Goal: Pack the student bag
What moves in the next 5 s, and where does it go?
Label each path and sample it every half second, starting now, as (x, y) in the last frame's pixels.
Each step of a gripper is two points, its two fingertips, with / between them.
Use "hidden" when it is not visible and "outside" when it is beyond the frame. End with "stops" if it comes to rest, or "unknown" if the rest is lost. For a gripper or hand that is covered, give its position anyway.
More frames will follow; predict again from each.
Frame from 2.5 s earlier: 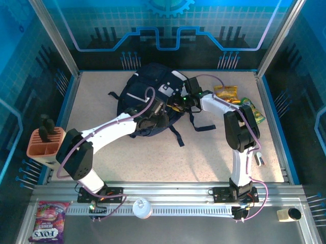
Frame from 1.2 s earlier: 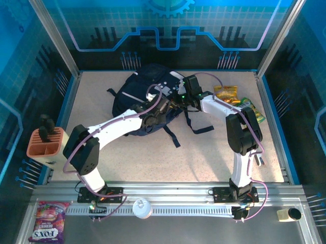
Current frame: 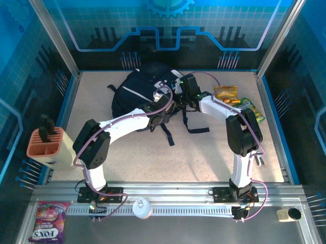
navy backpack: (149, 97) (150, 96) (151, 96) (152, 95) (155, 96) stops
left gripper: (175, 109)/(174, 106) (161, 110)/(161, 106) (142, 112)/(145, 106) (142, 112)/(145, 105) (144, 111)/(148, 104) (144, 110)/(149, 104) (145, 110)/(149, 104) (146, 110)/(151, 104) (148, 111)/(153, 104) (160, 114)/(162, 107) (168, 116)/(168, 109)
right gripper: (173, 104)/(173, 101) (170, 105)/(171, 102) (166, 106)/(168, 103) (160, 110)/(162, 106) (157, 114)/(157, 107) (157, 116)/(156, 109) (159, 116)/(157, 110) (163, 116)/(161, 110) (156, 119)/(154, 112) (171, 113)/(172, 107) (180, 109)/(183, 103)

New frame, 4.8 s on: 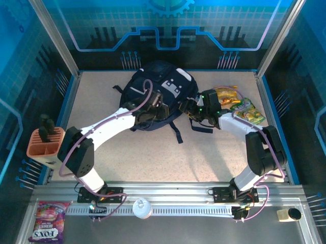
navy backpack: (158, 95) (158, 95) (158, 95) (159, 96) (159, 98) (161, 98) (164, 101) (166, 104) (169, 105) (168, 103) (168, 102)
left gripper: (168, 116)/(168, 108) (168, 116)/(169, 110) (169, 113)/(171, 108) (170, 113)/(172, 109) (166, 113)/(167, 110) (149, 115)/(149, 112) (154, 119)/(155, 115) (159, 122)/(161, 119) (160, 123)/(162, 119) (150, 114)/(150, 110) (144, 110)/(143, 105)
right gripper: (180, 109)/(183, 103) (179, 109)/(182, 104) (178, 110)/(182, 103) (175, 108)/(180, 102) (172, 107)/(176, 102) (174, 108)/(177, 103) (178, 110)/(180, 106) (182, 112)/(183, 108) (184, 113)/(186, 110) (181, 109)/(183, 105) (189, 109)/(192, 104)

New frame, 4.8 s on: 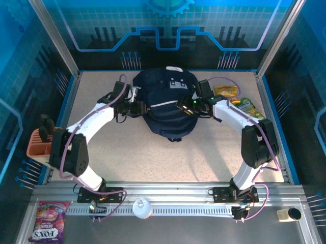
small pink and white stapler: hidden (260, 159) (260, 159) (260, 159) (256, 160) (249, 155) hidden hidden hidden hidden (180, 99)
left gripper: (146, 110)/(146, 107) (141, 111)/(139, 103) (141, 108)/(139, 98) (144, 105)/(142, 96) (145, 106)/(143, 96) (145, 106)/(143, 96) (152, 107)/(153, 97) (174, 120)/(181, 113) (173, 116)/(179, 112) (174, 103)/(177, 99) (176, 93)/(177, 89)
right gripper: (177, 106)/(179, 102) (208, 113)/(210, 107) (234, 128)/(234, 123) (250, 141)/(247, 136) (250, 145)/(246, 139) (243, 149)/(239, 142) (246, 152)/(242, 146) (231, 135)/(229, 131) (223, 130)/(222, 127) (202, 115)/(203, 111) (183, 101)/(185, 95)

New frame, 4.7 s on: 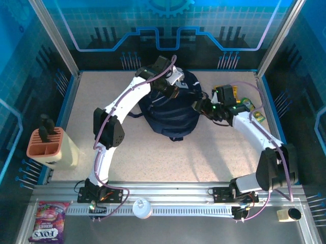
navy backpack: (170, 102) (171, 101) (170, 101) (170, 100) (170, 100) (170, 100) (170, 100) (175, 100) (183, 100) (186, 101) (186, 101)
small pink and white stapler: hidden (179, 99) (176, 97) (175, 95) (174, 94) hidden hidden hidden hidden hidden hidden
left gripper: (174, 97)/(177, 93) (176, 90)/(177, 86) (174, 87)/(175, 84) (173, 87)/(174, 84) (165, 89)/(167, 85) (151, 94)/(154, 88) (144, 100)/(153, 93) (148, 103)/(157, 98) (152, 106)/(160, 102) stops
right gripper: (193, 108)/(194, 104) (179, 97)/(181, 92) (177, 95)/(179, 90) (175, 93)/(177, 88) (178, 96)/(180, 91) (185, 106)/(187, 100) (178, 111)/(181, 102) (167, 115)/(169, 105) (159, 115)/(160, 106) (159, 111)/(160, 105) (160, 108)/(163, 104)

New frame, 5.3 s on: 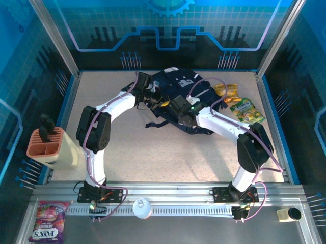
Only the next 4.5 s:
navy backpack: (186, 101) (179, 100) (162, 100) (161, 101) (160, 101) (159, 99) stops
left gripper: (154, 108)/(161, 102) (152, 104)/(161, 99) (127, 112)/(137, 100) (130, 113)/(137, 104) (131, 113)/(137, 106) (128, 110)/(135, 105) (124, 103)/(131, 96) (121, 111)/(111, 105) (120, 121)/(94, 119) (123, 120)/(97, 118)
right gripper: (162, 106)/(165, 103) (183, 115)/(183, 112) (155, 116)/(153, 112) (151, 119)/(149, 114) (160, 123)/(157, 118) (174, 116)/(172, 112) (186, 106)/(185, 97) (203, 111)/(218, 107) (213, 120)/(241, 123) (210, 122)/(237, 124)

